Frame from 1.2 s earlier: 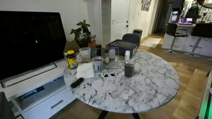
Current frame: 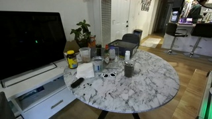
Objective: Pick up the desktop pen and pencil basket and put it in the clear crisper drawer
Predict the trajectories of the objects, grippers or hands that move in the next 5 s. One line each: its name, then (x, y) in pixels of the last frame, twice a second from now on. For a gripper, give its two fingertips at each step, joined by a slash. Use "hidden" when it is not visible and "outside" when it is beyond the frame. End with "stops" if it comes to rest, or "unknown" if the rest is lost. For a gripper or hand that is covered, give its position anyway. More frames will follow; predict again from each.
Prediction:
clear cup-shaped pen basket with dark contents: (129, 68) (129, 68) (129, 68) (129, 68) (129, 68) (129, 68) (129, 68) (129, 68) (129, 68) (128, 67) (128, 61)
gripper: (175, 23)/(173, 22) (164, 29)/(164, 31) (148, 39)/(147, 41) (138, 44)/(137, 48) (137, 45)/(136, 49) (135, 49)/(134, 52) (132, 54)/(131, 57) (130, 58)/(129, 60) (130, 63)/(129, 63) (129, 64)/(129, 64) (129, 58)/(129, 58)

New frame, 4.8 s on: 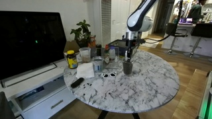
clear cup-shaped pen basket with dark contents: (128, 66) (128, 54) (120, 38) (116, 40) (113, 44) (113, 49) (113, 54) (113, 58) (112, 59) stops
gripper: (129, 62)/(129, 62) (130, 50)/(130, 50) (123, 35)/(123, 35) (119, 36)/(119, 35) (117, 43)/(117, 43) (118, 48)/(118, 48) (118, 52)/(118, 52) (117, 55)/(117, 55) (116, 55)/(116, 55) (117, 56)/(115, 56) (118, 51)/(113, 53)

